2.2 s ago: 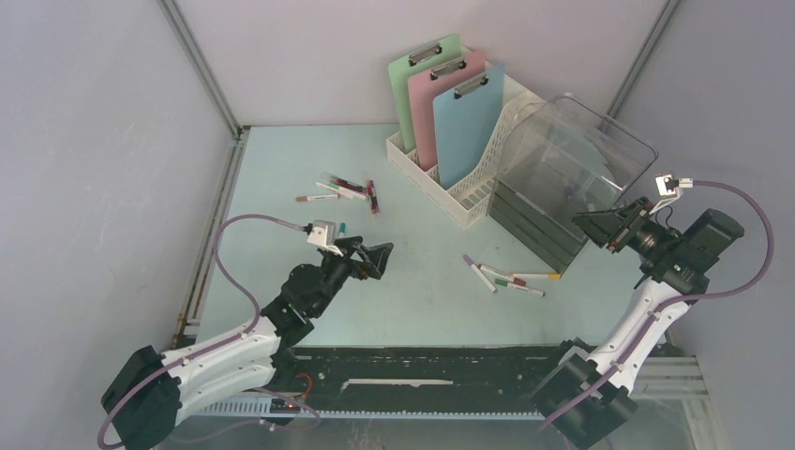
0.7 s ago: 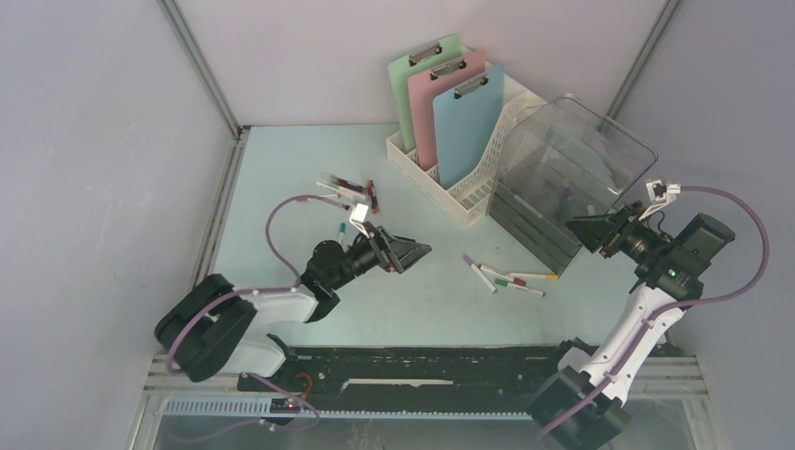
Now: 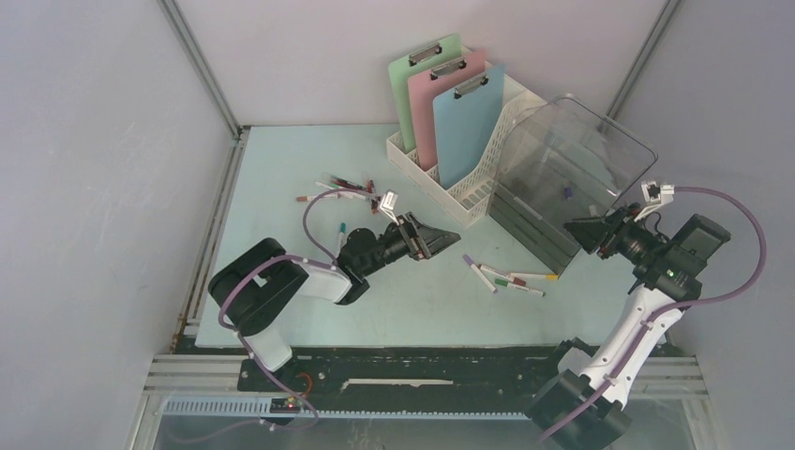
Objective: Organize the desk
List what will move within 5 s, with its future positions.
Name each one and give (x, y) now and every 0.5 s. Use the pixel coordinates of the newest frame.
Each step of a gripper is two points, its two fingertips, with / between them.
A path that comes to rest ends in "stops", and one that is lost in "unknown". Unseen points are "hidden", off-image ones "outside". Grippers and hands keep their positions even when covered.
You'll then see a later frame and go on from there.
robot's left gripper: (448, 236)/(459, 236) (449, 237)/(461, 236) (437, 233)/(452, 234) (420, 228)/(441, 231) (443, 224)/(463, 227) (489, 226)/(502, 221) (519, 223)/(527, 218) (522, 227)/(528, 223) (525, 227)/(530, 224) (530, 223)/(530, 223) (513, 233)/(513, 233)
robot's right gripper: (565, 222)/(571, 220) (566, 223)/(575, 221) (564, 231)/(585, 227) (567, 243)/(603, 239) (543, 259)/(572, 248) (538, 259)/(565, 246) stops

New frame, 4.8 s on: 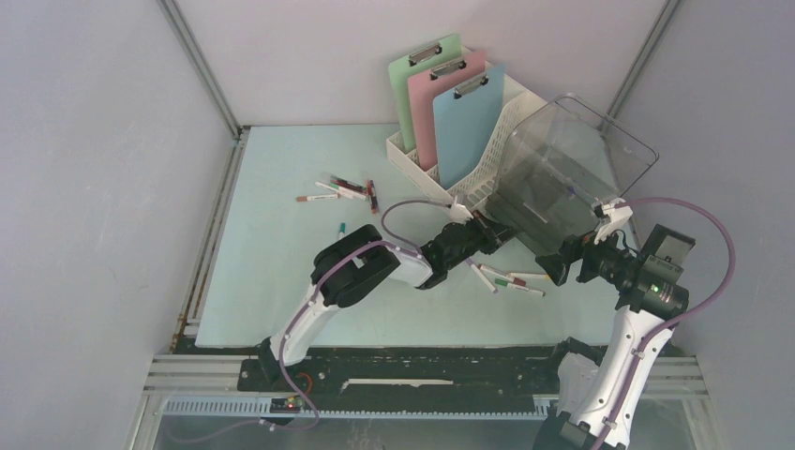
clear plastic drawer: (538, 226) (533, 229) (529, 232) stops
robot's left gripper: (519, 228)/(519, 228) (501, 240)/(501, 240) (472, 251)/(479, 248) (416, 251)/(432, 249) (358, 233)/(387, 228) (350, 215)/(381, 206) (365, 208)/(376, 206) (368, 204)/(376, 203) (365, 206)/(372, 206) stops

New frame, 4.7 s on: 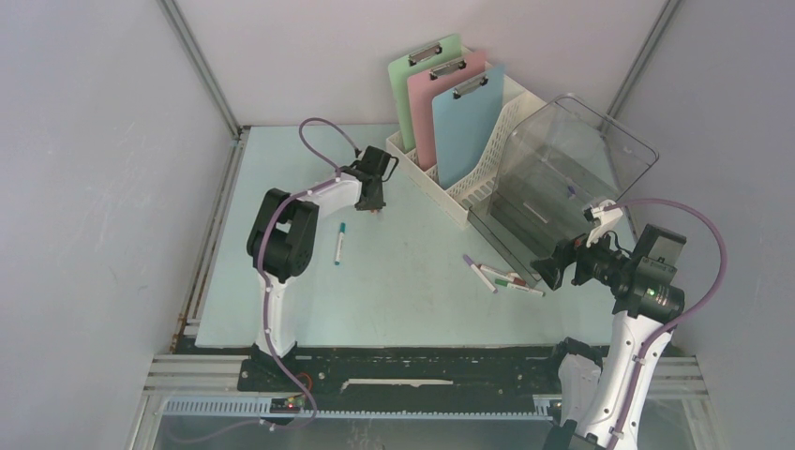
red pen: (370, 194) (368, 200) (369, 211) (392, 218) (422, 223) (447, 228) (467, 229) (480, 231) (490, 232) (494, 234) (495, 239)
robot's left gripper: (368, 208)/(373, 207) (368, 216)/(369, 216) (364, 232)/(364, 232) (388, 245)/(388, 245) (417, 254)/(417, 254) (444, 257)/(444, 257) (464, 262)/(464, 262) (474, 262)/(474, 263) (484, 264)/(484, 264) (490, 267)/(490, 267) (473, 258)/(494, 278)
robot's right gripper: (532, 261)/(560, 245) (532, 261)/(560, 245) (530, 261)/(557, 244) (511, 263)/(527, 238) (493, 274)/(499, 245) (490, 279)/(494, 249) (485, 272)/(490, 249) (482, 267)/(488, 246) (482, 261)/(487, 246) (483, 254)/(485, 250) (485, 252)/(485, 252)

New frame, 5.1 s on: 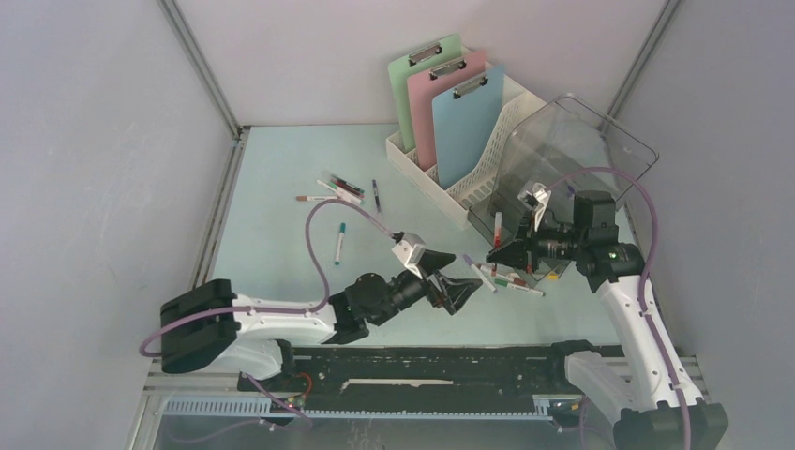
red pen: (496, 242) (513, 233) (522, 228) (521, 234) (515, 244) stops
robot's left gripper: (456, 256)/(480, 279) (415, 255)/(444, 274) (402, 255)/(433, 272) (401, 254)/(432, 270) (400, 254)/(431, 269) (392, 252)/(424, 265) (359, 229)/(389, 228) (372, 213)/(397, 208) (372, 214)/(384, 212) (375, 209)/(385, 207) (379, 211)/(380, 211)
robot's right gripper: (488, 255)/(488, 255) (509, 245)/(509, 245) (523, 237)/(523, 237) (525, 238)/(528, 236) (519, 242)/(532, 234) (513, 246)/(530, 233) stops

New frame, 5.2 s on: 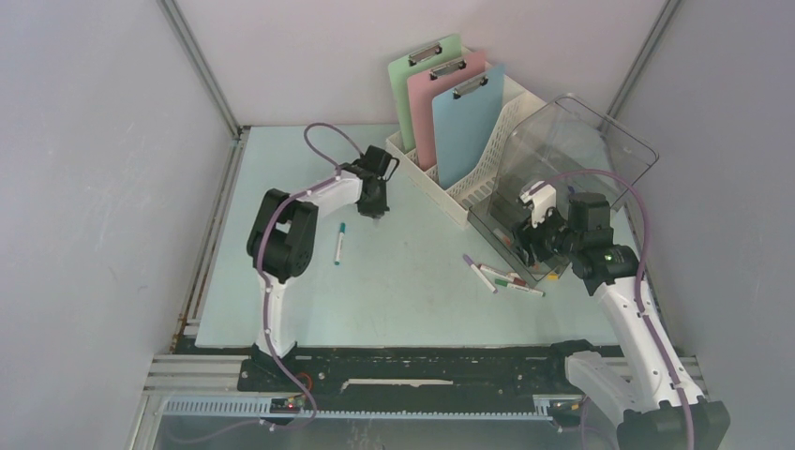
purple pen: (376, 200) (374, 211) (402, 219) (431, 228) (460, 236) (472, 241) (484, 246) (490, 248) (491, 249) (502, 248) (515, 249)
robot's left gripper: (377, 216)/(379, 216) (374, 232)/(375, 232) (407, 244)/(408, 244) (435, 252)/(436, 253) (457, 260)/(458, 261) (476, 264)/(477, 265) (483, 269)/(484, 270) (488, 268)/(488, 268) (487, 266)/(491, 271) (450, 256)/(466, 270) (387, 248)/(419, 260)
robot's right gripper: (510, 246)/(528, 230) (497, 253)/(513, 235) (487, 266)/(499, 246) (484, 271)/(493, 251) (483, 273)/(492, 253) (480, 266)/(491, 249) (481, 253)/(490, 243) (480, 252)/(488, 243) (481, 250)/(481, 250) (491, 252)/(491, 252) (519, 236)/(519, 236)

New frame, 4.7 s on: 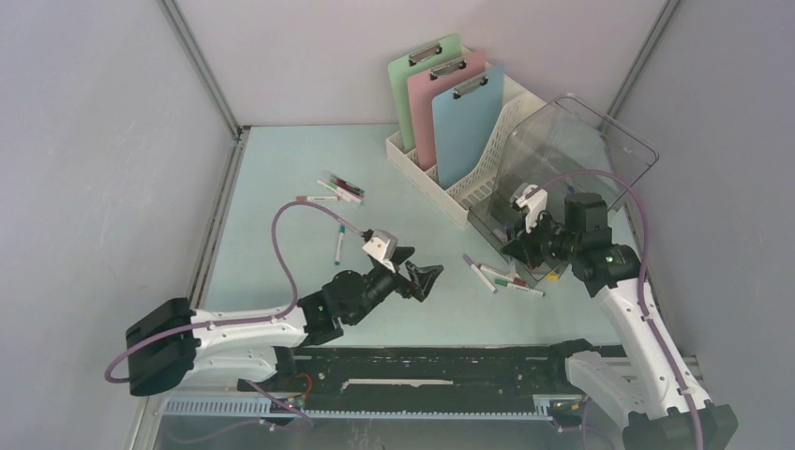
purple pen: (511, 247) (519, 250) (527, 252) stops
dark green pen: (344, 181) (344, 181) (344, 181) (344, 181) (344, 181) (344, 181) (344, 181) (348, 180) (348, 180) (353, 184) (370, 199)
robot's left gripper: (416, 249)/(442, 265) (379, 251)/(413, 260) (375, 252)/(409, 259) (371, 249)/(404, 253) (348, 241)/(376, 233) (351, 200)/(374, 188) (347, 181)/(355, 176) (351, 185)/(358, 180) (352, 186)/(359, 181) (357, 190)/(362, 187) (373, 208)/(377, 207)
robot's right gripper: (504, 246)/(504, 246) (527, 233)/(527, 233) (524, 236)/(531, 232) (514, 241)/(534, 228) (511, 242)/(531, 227) stops

